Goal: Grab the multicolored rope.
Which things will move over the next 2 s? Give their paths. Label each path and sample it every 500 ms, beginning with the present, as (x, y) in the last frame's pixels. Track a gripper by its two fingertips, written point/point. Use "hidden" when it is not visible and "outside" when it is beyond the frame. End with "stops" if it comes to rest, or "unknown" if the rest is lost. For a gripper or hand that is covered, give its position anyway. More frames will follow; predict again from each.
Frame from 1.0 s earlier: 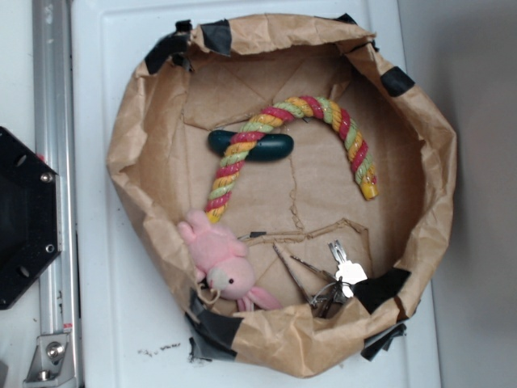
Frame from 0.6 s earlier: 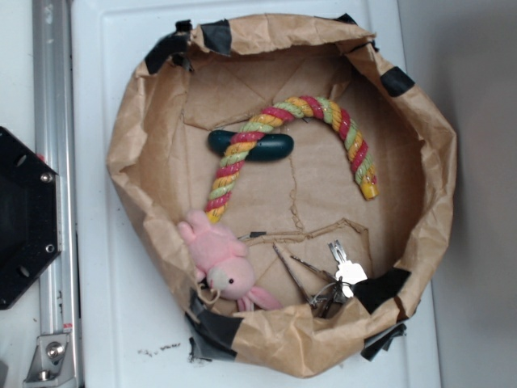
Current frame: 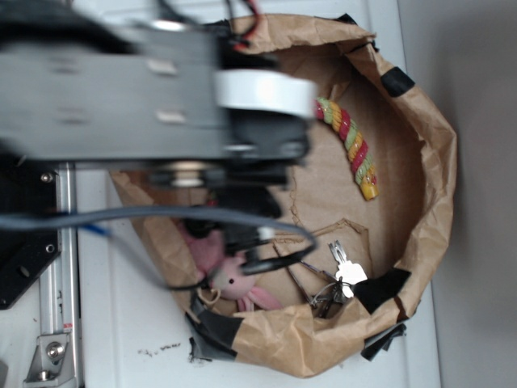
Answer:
robot gripper: (236, 212)/(236, 113) (312, 188)/(320, 96) (299, 154)/(318, 83) (301, 144)/(314, 90) (302, 135)/(310, 96)

